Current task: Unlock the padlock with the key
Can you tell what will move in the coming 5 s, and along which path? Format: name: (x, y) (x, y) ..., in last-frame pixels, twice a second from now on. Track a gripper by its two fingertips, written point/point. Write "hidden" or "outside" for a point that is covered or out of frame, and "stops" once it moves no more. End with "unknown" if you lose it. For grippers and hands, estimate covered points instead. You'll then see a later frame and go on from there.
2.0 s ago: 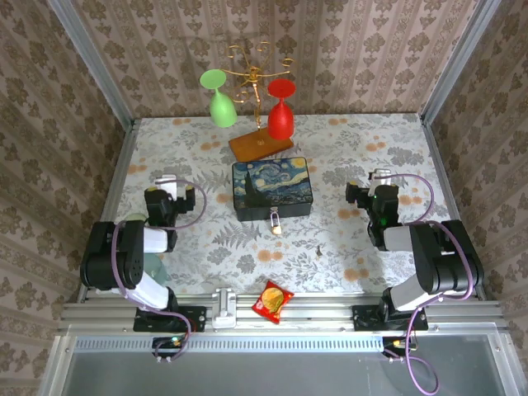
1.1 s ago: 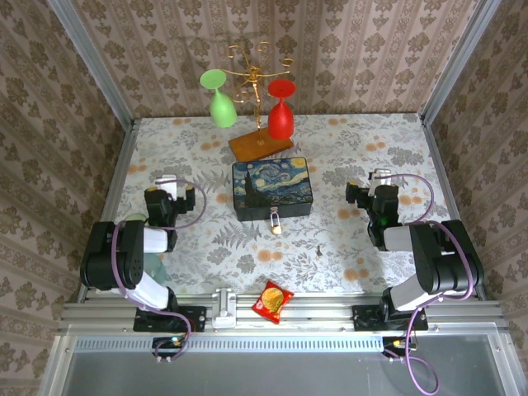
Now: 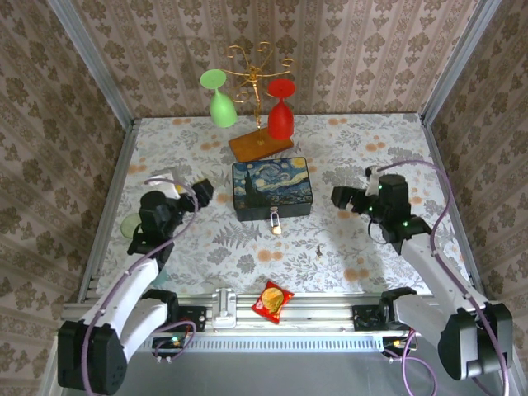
robot's left gripper: (181, 183)/(206, 178) (236, 220)/(260, 223) (243, 221)/(267, 224) (238, 226)/(262, 228) (236, 226)/(260, 226) (241, 224)/(265, 225) (270, 223)/(287, 219) (289, 226)/(298, 223) (300, 236)/(301, 236) (290, 232)/(290, 232) (284, 221)/(284, 222)
robot's right gripper: (336, 190)/(362, 193) (316, 246)/(334, 247) (318, 254)/(330, 254) (320, 255)/(328, 254) (321, 253)/(324, 253) (314, 249)/(315, 249) (303, 241)/(303, 241) (293, 255)/(294, 255) (296, 251)/(296, 251) (289, 248)/(293, 244) (287, 236)/(297, 226)

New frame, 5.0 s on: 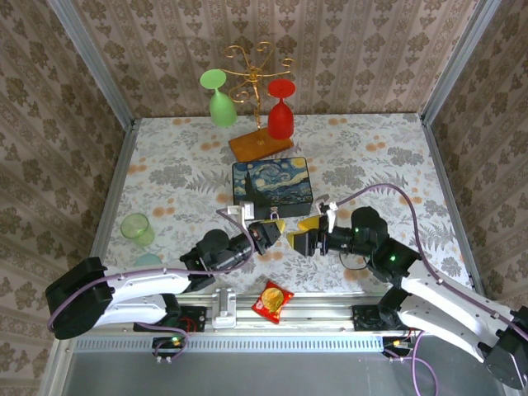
robot's left gripper: (284, 222)/(284, 222) (285, 214)/(285, 214) (283, 210)/(283, 210) (282, 209)/(282, 209) (283, 207)/(283, 207) (285, 209)/(285, 209) (287, 210)/(287, 210) (288, 212)/(288, 212) (286, 210)/(286, 211) (270, 202)/(275, 206) (276, 223)/(281, 226)
robot's right gripper: (287, 236)/(298, 226) (278, 233)/(280, 228) (279, 228)/(280, 225) (278, 229)/(279, 224) (278, 232)/(279, 230) (281, 231)/(282, 229) (281, 230)/(281, 228) (284, 228)/(284, 224) (284, 225)/(284, 225) (288, 232)/(288, 232) (287, 232)/(287, 232)

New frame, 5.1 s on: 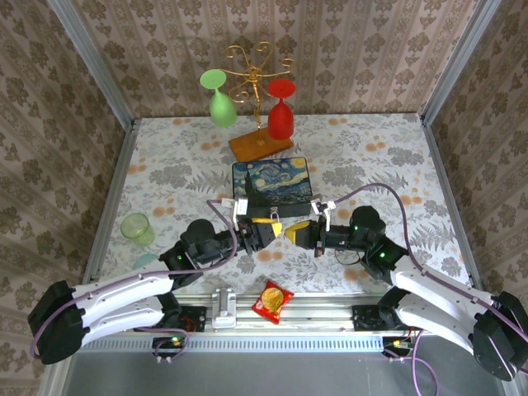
small key: (284, 234) (283, 232) (283, 230) (283, 226) (282, 217) (284, 215) (285, 215) (287, 215) (288, 218) (297, 223) (305, 227)
robot's left gripper: (276, 222)/(281, 225) (280, 223)/(284, 226) (282, 223)/(282, 223) (281, 221)/(281, 221) (282, 208)/(282, 208) (284, 207)/(284, 207) (284, 208)/(284, 208) (285, 210)/(285, 210) (264, 201)/(276, 205) (252, 212)/(275, 216) (262, 220)/(280, 223)
robot's right gripper: (286, 232)/(287, 231) (286, 229)/(286, 229) (286, 229)/(286, 229) (285, 227)/(288, 217) (283, 219)/(283, 214) (284, 218)/(284, 217) (286, 219)/(286, 218) (288, 218)/(288, 218) (292, 220)/(292, 220) (306, 225)/(306, 225) (311, 231)/(311, 231)

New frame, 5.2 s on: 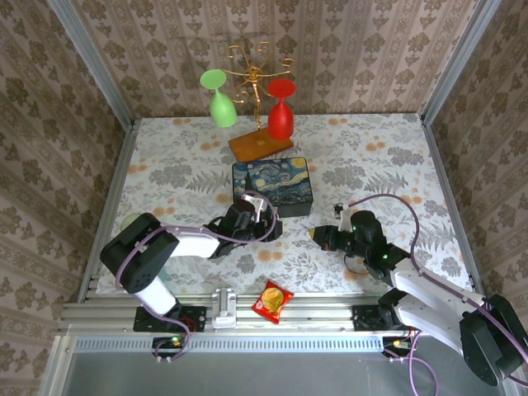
brass padlock: (276, 224) (276, 224) (277, 224) (279, 223) (281, 221) (283, 218) (283, 214) (282, 215) (279, 210) stops
small key: (309, 229) (309, 229) (309, 230) (307, 232) (303, 233) (298, 235) (294, 229) (292, 224) (291, 224) (291, 222) (292, 219)
robot's left gripper: (266, 223)/(281, 225) (273, 223)/(284, 224) (275, 228)/(281, 229) (277, 225)/(283, 226) (280, 225)/(283, 225) (282, 222)/(283, 222) (283, 215)/(284, 215) (281, 217)/(282, 217) (279, 213)/(279, 213) stops
robot's right gripper: (312, 231)/(312, 231) (312, 231)/(313, 231) (313, 231)/(313, 232) (312, 232)/(312, 232) (311, 233)/(312, 233) (301, 239)/(302, 239) (297, 231)/(297, 231) (294, 225)/(294, 225) (294, 227)/(294, 227) (294, 224)/(294, 224) (294, 220)/(294, 220)

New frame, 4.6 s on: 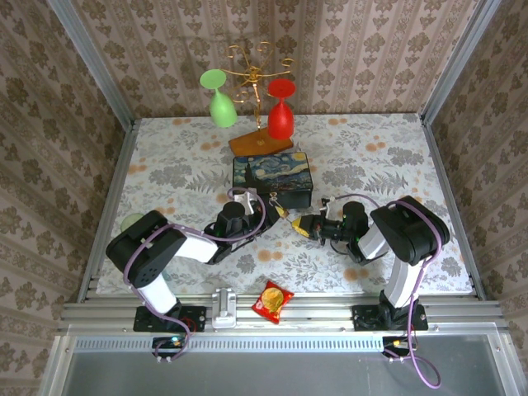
Starry Night tin box: (272, 181) (273, 181) (275, 181) (277, 182) (278, 183) (280, 185) (283, 188) stops
brass padlock: (280, 210) (282, 209) (284, 209) (286, 210) (286, 212) (287, 214) (289, 218) stops
small key: (290, 221) (292, 218) (294, 217) (294, 217) (294, 218) (294, 219) (296, 223) (298, 227) stops
robot's left gripper: (281, 211)/(282, 211) (283, 210)/(283, 210) (285, 210)/(285, 210) (286, 211)/(287, 211) (288, 212)/(288, 211) (289, 219)/(289, 218) (291, 223)/(291, 223) stops
robot's right gripper: (293, 223)/(293, 223) (295, 219)/(295, 219) (296, 219)/(296, 219) (297, 218)/(297, 218) (296, 215)/(296, 215) (296, 215)/(298, 220) (296, 218)/(299, 225) (297, 226)/(303, 230) (299, 234)/(301, 235) stops

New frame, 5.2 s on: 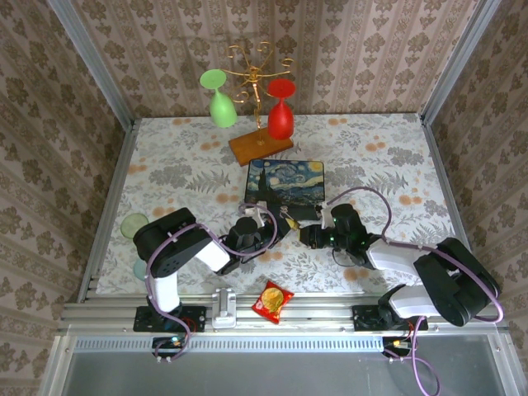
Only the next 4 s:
small key: (299, 230) (299, 231) (298, 232) (295, 234) (292, 236) (292, 238) (293, 240) hidden hidden
robot's left gripper: (292, 223)/(293, 223) (291, 225)/(291, 224) (291, 225)/(291, 225) (289, 227)/(289, 227) (288, 228)/(288, 228) (288, 230)/(288, 230) (281, 230)/(285, 228) (274, 224)/(279, 223) (281, 224)/(285, 223)
robot's right gripper: (299, 232)/(303, 232) (307, 233)/(316, 232) (300, 242)/(311, 236) (294, 235)/(301, 230) (294, 235)/(295, 234) (293, 240)/(294, 239) (290, 242)/(291, 242) (292, 242)/(293, 242) (294, 244)/(295, 244)

